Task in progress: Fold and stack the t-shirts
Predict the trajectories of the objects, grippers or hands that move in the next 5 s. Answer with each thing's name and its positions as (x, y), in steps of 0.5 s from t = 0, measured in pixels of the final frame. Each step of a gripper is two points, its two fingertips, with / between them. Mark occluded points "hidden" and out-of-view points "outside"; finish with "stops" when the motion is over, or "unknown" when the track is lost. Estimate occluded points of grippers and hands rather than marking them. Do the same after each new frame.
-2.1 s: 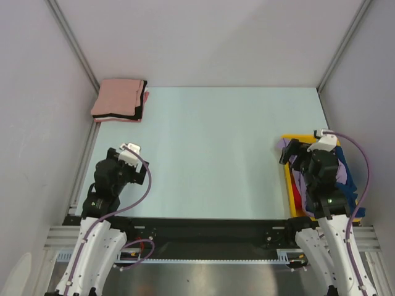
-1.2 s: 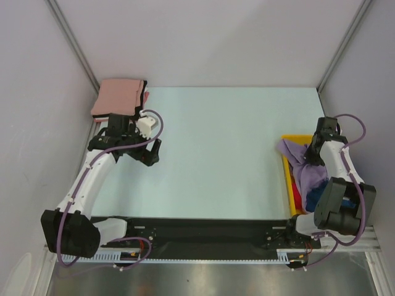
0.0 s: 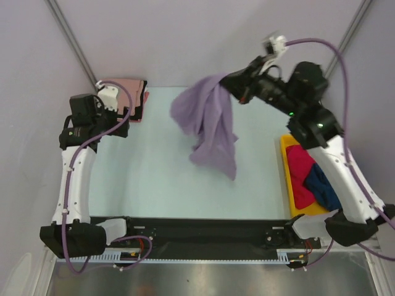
purple t-shirt: (207, 123) (199, 157) (206, 165) (206, 165) (200, 148) (199, 128) (208, 119) (210, 125) (203, 123) (197, 120) (190, 139)
robot's left gripper: (107, 120)/(129, 126) (120, 127)/(141, 134) (179, 150)/(188, 167) (192, 161)/(192, 161) (160, 124)/(160, 124) (99, 80)/(99, 80) (93, 87)/(93, 87) (120, 80)/(120, 80) (105, 21)/(105, 21) (128, 98)/(128, 98) (117, 115)/(119, 115)
robot's right gripper: (220, 77)/(220, 77) (256, 125)/(273, 131) (243, 161)/(260, 164) (238, 166)/(253, 172) (232, 144)/(232, 144) (264, 69)/(264, 69) (295, 49)/(295, 49) (263, 44)/(263, 44) (280, 1)/(280, 1) (230, 111)/(230, 111) (146, 186)/(152, 178)

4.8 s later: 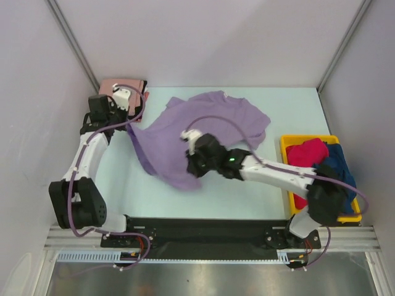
purple t-shirt: (195, 134) (182, 147) (181, 147) (181, 147) (186, 138) (200, 132) (202, 117) (195, 61) (215, 80) (211, 129) (210, 142)
robot's left gripper: (126, 120)/(126, 120) (103, 108)/(123, 112) (142, 166)/(152, 180) (138, 189)/(143, 201) (133, 166)/(133, 166) (88, 104)/(88, 104) (106, 78)/(106, 78) (104, 33)/(104, 33) (132, 104)/(132, 104) (140, 161)/(143, 168) (131, 161)/(137, 175)
robot's right gripper: (187, 170)/(187, 170) (159, 179)/(171, 166) (248, 143)/(259, 145) (253, 154)/(256, 155) (260, 143)/(260, 143) (312, 93)/(312, 93) (296, 61)/(296, 61) (301, 19)/(301, 19) (299, 83)/(299, 83) (274, 155)/(274, 155) (271, 156)/(281, 161)

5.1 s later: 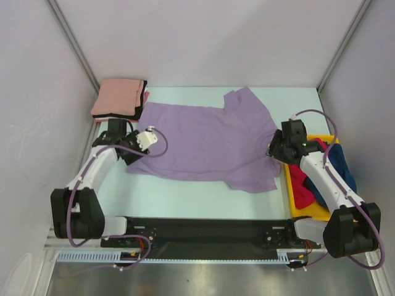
purple t-shirt: (210, 142) (210, 142) (210, 142) (210, 141) (209, 135) (209, 132) (209, 132) (209, 132) (208, 133) (205, 140) (200, 156)
robot's left gripper: (130, 148)/(136, 159) (132, 152)/(137, 162) (137, 160)/(137, 160) (132, 154)/(132, 154) (131, 138)/(131, 138) (132, 133)/(132, 133) (124, 122)/(136, 129) (135, 152)/(142, 164) (138, 153)/(138, 153) (126, 163)/(126, 163) (121, 185)/(121, 185)
robot's right gripper: (269, 153)/(280, 158) (269, 177)/(281, 181) (268, 186)/(276, 190) (273, 180)/(273, 180) (275, 138)/(275, 138) (271, 123)/(271, 123) (269, 116)/(278, 118) (270, 162)/(279, 164) (275, 164)/(275, 164) (274, 171)/(274, 171) (275, 190)/(275, 190)

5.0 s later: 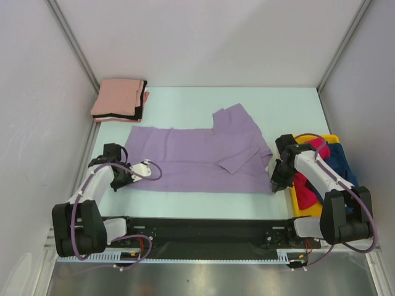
purple t-shirt: (200, 157) (199, 159) (199, 159) (199, 159) (199, 159) (199, 159) (199, 159) (197, 162) (193, 169) stops
robot's left gripper: (120, 186)/(120, 186) (118, 168)/(123, 187) (180, 145)/(183, 160) (137, 139)/(151, 149) (123, 128)/(135, 130) (122, 129)/(134, 129) (133, 128)/(134, 128) (132, 131)/(132, 131) (123, 142)/(123, 142) (121, 143)/(121, 143) (123, 151)/(123, 151)
robot's right gripper: (275, 190)/(275, 190) (272, 185)/(283, 190) (249, 160)/(256, 164) (229, 150)/(238, 153) (249, 112)/(258, 114) (247, 118)/(249, 119) (247, 120)/(247, 120) (252, 124)/(252, 124) (260, 166)/(260, 166) (262, 169)/(262, 169) (260, 177)/(260, 177)

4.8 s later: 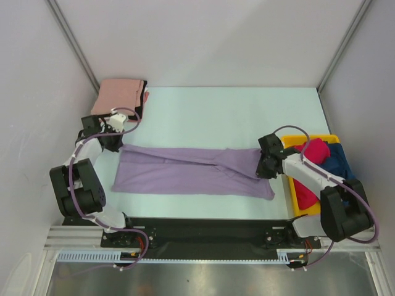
purple t-shirt: (193, 172) (193, 172) (193, 172) (193, 172) (191, 171) (192, 164) (199, 157) (209, 155) (208, 155) (209, 155) (216, 157)
robot's left gripper: (122, 144)/(122, 144) (113, 153)/(121, 162) (119, 143)/(130, 151) (116, 139)/(129, 147) (130, 151)/(130, 151) (135, 169)/(135, 169) (167, 183)/(167, 183) (170, 190)/(171, 198) (162, 180)/(167, 188) (171, 187)/(172, 191) (195, 205)/(194, 212)
robot's right gripper: (260, 176)/(260, 176) (260, 177)/(260, 177) (257, 176)/(265, 179) (262, 185)/(274, 189) (268, 190)/(268, 190) (258, 142)/(258, 142) (247, 111)/(247, 111) (251, 104)/(259, 106) (260, 102)/(268, 106) (253, 110)/(253, 110) (239, 97)/(240, 98)

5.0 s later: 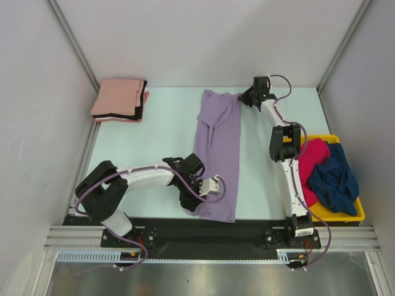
purple t-shirt: (216, 157) (216, 157) (216, 157) (216, 157) (219, 159) (219, 160) (220, 148) (220, 139) stops
robot's left gripper: (194, 205)/(194, 212) (179, 192)/(179, 203) (178, 192)/(174, 207) (186, 200)/(179, 213) (193, 209)/(186, 219) (193, 217)/(191, 219) (199, 187)/(199, 187) (202, 151)/(202, 151) (202, 142)/(202, 142) (199, 126)/(202, 134) (204, 154)/(205, 165)
robot's right gripper: (240, 98)/(240, 98) (256, 89)/(264, 96) (240, 176)/(252, 179) (232, 211)/(236, 212) (242, 214)/(243, 215) (242, 220)/(242, 220) (242, 189)/(242, 189) (241, 148)/(241, 148) (242, 145)/(242, 145) (248, 138)/(256, 141) (238, 160)/(246, 163)

